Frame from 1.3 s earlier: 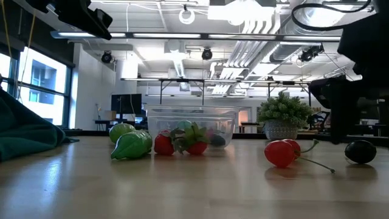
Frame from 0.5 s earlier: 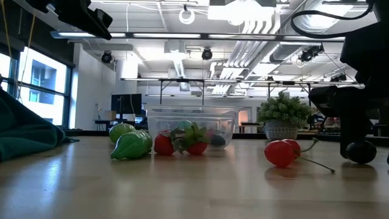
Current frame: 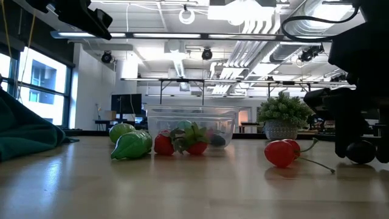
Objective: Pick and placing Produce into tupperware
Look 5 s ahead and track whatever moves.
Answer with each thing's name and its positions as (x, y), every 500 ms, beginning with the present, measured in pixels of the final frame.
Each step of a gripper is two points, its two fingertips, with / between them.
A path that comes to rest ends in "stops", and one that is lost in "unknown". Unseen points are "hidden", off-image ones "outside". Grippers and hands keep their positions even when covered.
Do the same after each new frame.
black olive: (360, 152) (334, 132) (308, 111) (270, 81) (198, 42) (191, 112) (196, 125) hidden hidden hidden hidden
robot's right gripper: (379, 163)/(341, 158) (375, 162)/(344, 158) (366, 160)/(344, 158) (258, 69)/(252, 73) (187, 37)/(189, 44) (188, 120)/(190, 123) (194, 130)/(196, 131) (189, 128)/(193, 131) (182, 72)/(185, 81) (225, 24)/(229, 34) (276, 72)/(286, 87)

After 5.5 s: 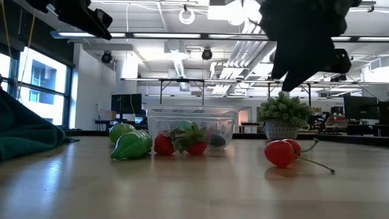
red cherry with short stem: (290, 150) (290, 150) (290, 150) (290, 150) (293, 150) (294, 141) (260, 100) (225, 59) (200, 59) (199, 112) (198, 120)
robot's right gripper: (274, 81)/(284, 91) (279, 129)/(293, 136) (271, 141)/(293, 149) (271, 150)/(304, 159) (276, 157)/(302, 164) (287, 161)/(303, 164) (293, 163)/(305, 165) (232, 74)/(241, 80) (190, 62)/(197, 66) (193, 119)/(200, 121) (191, 130)/(198, 131)

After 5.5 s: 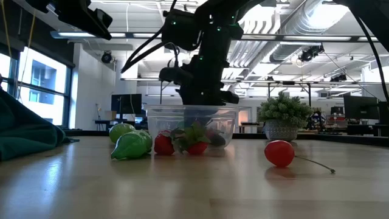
robot's right gripper: (188, 130)/(197, 132) (184, 118)/(196, 121) (192, 1)/(200, 10) (251, 3)/(250, 17) (282, 101)/(279, 100) (264, 114)/(264, 110) (250, 122)/(250, 122) (265, 128)/(264, 134) (280, 154)/(275, 152) (280, 158)/(275, 156) (278, 164)/(275, 160)

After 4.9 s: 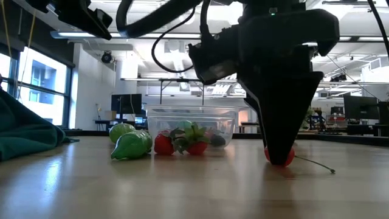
red cherry with long stem: (280, 154) (287, 154) (293, 154) (295, 154) (299, 155) (272, 118) (222, 64) (196, 68) (206, 117) (206, 129) (204, 135)
robot's right gripper: (278, 164)/(274, 160) (277, 163)/(276, 161) (288, 163)/(290, 162) (286, 163)/(289, 161) (291, 163)/(293, 162) (283, 157)/(285, 156) (201, 45)/(207, 48) (190, 72)/(196, 73) (202, 125)/(208, 126) (198, 127)/(205, 127) (197, 127)/(206, 128)

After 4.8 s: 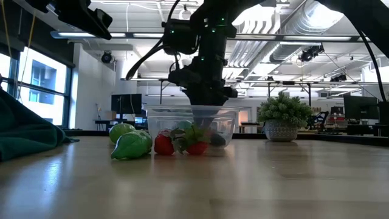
robot's right gripper: (198, 127)/(205, 127) (194, 117)/(203, 120) (204, 23)/(209, 29) outside outside outside outside outside/(302, 9) (315, 40)/(308, 46) (309, 49)/(305, 53) (309, 49)/(305, 53)

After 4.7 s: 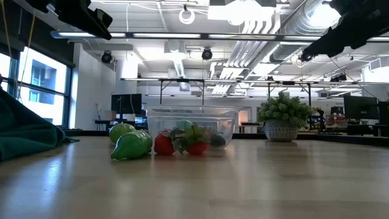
robot's left gripper: (109, 38)/(103, 35) (112, 40)/(106, 38) (115, 40)/(112, 37) (125, 24)/(120, 21) (133, 65)/(130, 63) (125, 106)/(122, 105) (118, 112)/(115, 113) (121, 115)/(118, 113) (123, 116)/(117, 114) (124, 118)/(116, 118) (130, 134)/(122, 136)

